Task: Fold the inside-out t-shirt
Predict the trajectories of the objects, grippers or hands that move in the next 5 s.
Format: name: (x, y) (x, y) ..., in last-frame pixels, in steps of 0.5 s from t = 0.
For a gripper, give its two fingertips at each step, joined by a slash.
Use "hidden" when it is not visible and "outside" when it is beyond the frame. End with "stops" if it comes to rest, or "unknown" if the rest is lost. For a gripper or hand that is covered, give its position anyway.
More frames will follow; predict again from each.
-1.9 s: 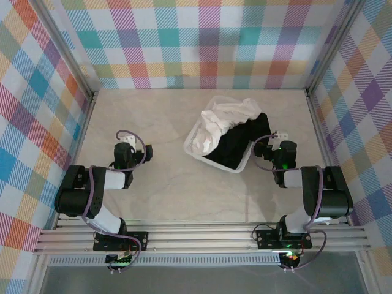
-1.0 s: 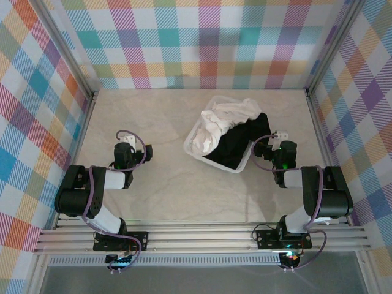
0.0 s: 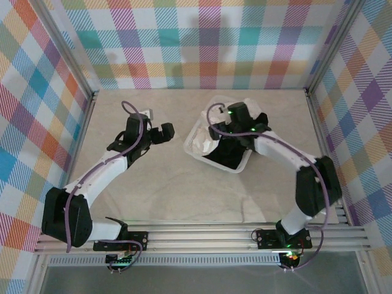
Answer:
white t-shirt: (222, 123) (225, 121) (200, 115) (175, 110) (165, 133) (162, 151) (162, 151) (162, 151) (162, 151) (162, 151) (166, 148)
white plastic basket: (225, 135) (228, 134) (238, 132) (249, 130) (251, 130) (253, 130) (281, 119) (304, 108) stops
black garment: (238, 140) (239, 139) (247, 137) (256, 134) (257, 134) (259, 133) (282, 118) (303, 107) (306, 105) stops
robot's left gripper: (149, 132)/(169, 128) (170, 145)/(186, 142) (211, 138)/(225, 136) (142, 131)/(158, 121) (111, 138)/(128, 125) (133, 143)/(152, 133) (133, 143)/(152, 133) (135, 143)/(154, 134) (140, 146)/(158, 138) (132, 170)/(149, 162) (138, 180)/(146, 176)
robot's right gripper: (214, 128)/(235, 122) (227, 121)/(229, 120) (258, 94)/(260, 94) (205, 78)/(206, 77) (201, 122)/(221, 118) (212, 113)/(230, 113) (244, 113)/(249, 113) (276, 109)/(280, 107) (251, 104)/(269, 100) (183, 176)/(193, 170) (187, 172)/(188, 172)

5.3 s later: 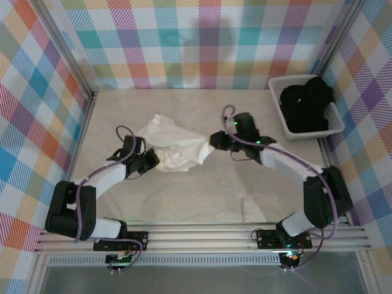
white t-shirt: (171, 143) (185, 143) (183, 143) (184, 122) (185, 102) (190, 85) (197, 68) (201, 89) (205, 141) stops
robot's left gripper: (158, 161)/(158, 161) (166, 143)/(166, 143) (163, 151)/(163, 151) (149, 121)/(149, 121) (106, 42)/(107, 42) (125, 62)/(125, 62) (137, 27)/(137, 27) (99, 1)/(99, 1) (168, 179)/(172, 179) (191, 165)/(204, 171) (207, 161)/(210, 163)
robot's right gripper: (209, 140)/(209, 140) (216, 152)/(227, 150) (209, 161)/(214, 158) (224, 106)/(224, 105) (253, 57)/(254, 57) (260, 68)/(260, 68) (249, 34)/(249, 34) (276, 11)/(276, 11) (255, 161)/(259, 163) (239, 157)/(249, 159) (243, 154)/(254, 156)

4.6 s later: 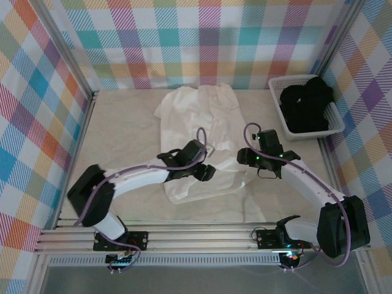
robot's left gripper: (198, 162)/(210, 170) (210, 161)/(210, 161) (204, 146)/(204, 146) (203, 144)/(203, 144) (206, 141)/(206, 141) (208, 142)/(208, 142) (218, 139)/(218, 139) (206, 138)/(206, 138) (219, 136)/(219, 136) (216, 129)/(216, 129) (214, 113)/(214, 113)
robot's right gripper: (240, 156)/(251, 158) (241, 156)/(251, 158) (207, 178)/(214, 172) (203, 163)/(207, 159) (205, 153)/(210, 149) (209, 146)/(214, 142) (204, 144)/(211, 140) (206, 145)/(213, 142) (202, 142)/(211, 138) (201, 143)/(214, 138) (200, 146)/(213, 141)

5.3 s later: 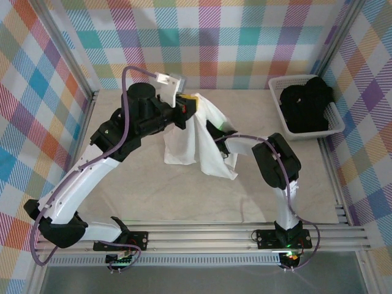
white t-shirt: (199, 138) (191, 143) (184, 149) (196, 154) (203, 157) (203, 140) (204, 141) (206, 156) (207, 156) (209, 150) (211, 143)
robot's left gripper: (197, 99)/(197, 99) (144, 99)/(144, 99) (150, 113)/(150, 113) (144, 152)/(153, 147) (189, 145)/(200, 146) (193, 135)/(193, 135) (162, 134)/(162, 134) (156, 149)/(164, 147) (174, 136)/(188, 138) (178, 133)/(193, 137) (189, 127)/(189, 127)
robot's right gripper: (207, 145)/(208, 144) (201, 146)/(201, 146) (194, 133)/(194, 133) (213, 127)/(213, 127) (212, 133)/(212, 133) (215, 121)/(215, 121) (225, 129)/(225, 129) (231, 148)/(231, 148) (229, 150)/(229, 150) (228, 151)/(228, 151) (228, 139)/(228, 139)

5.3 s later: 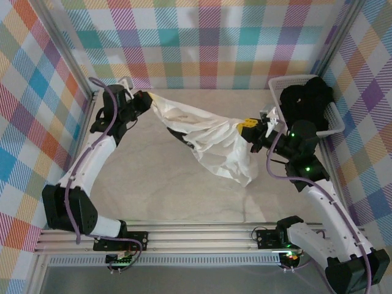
white t-shirt: (212, 138) (214, 148) (216, 156) (217, 140) (213, 145) (210, 148) (210, 149) (209, 151) (209, 155) (208, 158) (209, 159)
robot's left gripper: (150, 97)/(150, 97) (148, 128)/(157, 124) (183, 149)/(194, 152) (189, 127)/(189, 127) (186, 113)/(186, 113) (186, 117)/(186, 117) (183, 119)/(183, 119) (163, 116)/(163, 116) (148, 125)/(148, 125) (172, 151)/(183, 151) (197, 153)/(206, 155)
robot's right gripper: (239, 123)/(239, 123) (230, 127)/(230, 127) (226, 125)/(226, 125) (232, 105)/(232, 105) (235, 105)/(242, 103) (222, 154)/(230, 150) (211, 146)/(215, 144) (234, 95)/(234, 95) (225, 111)/(225, 111) (217, 123)/(217, 123) (217, 124)/(217, 124)

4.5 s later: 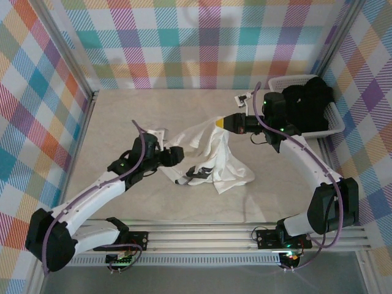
white t-shirt: (208, 158) (209, 159) (209, 159) (207, 164) (206, 164) (207, 165) (207, 166) (208, 167) (208, 165) (204, 166) (202, 165)
robot's left gripper: (171, 151)/(182, 151) (197, 154)/(206, 155) (208, 148)/(209, 149) (196, 141)/(196, 141) (192, 143)/(192, 143) (187, 141)/(187, 141) (165, 145)/(170, 145) (185, 149)/(199, 157) (208, 146)/(208, 146) (198, 145)/(198, 145) (189, 140)/(189, 140)
robot's right gripper: (217, 123)/(217, 123) (217, 124)/(217, 124) (218, 125)/(218, 125) (220, 142)/(227, 139) (213, 147)/(222, 143) (214, 141)/(214, 141) (217, 138)/(217, 138) (216, 143)/(216, 143) (227, 140)/(230, 139) (209, 161)/(219, 154) (207, 154)/(207, 154)

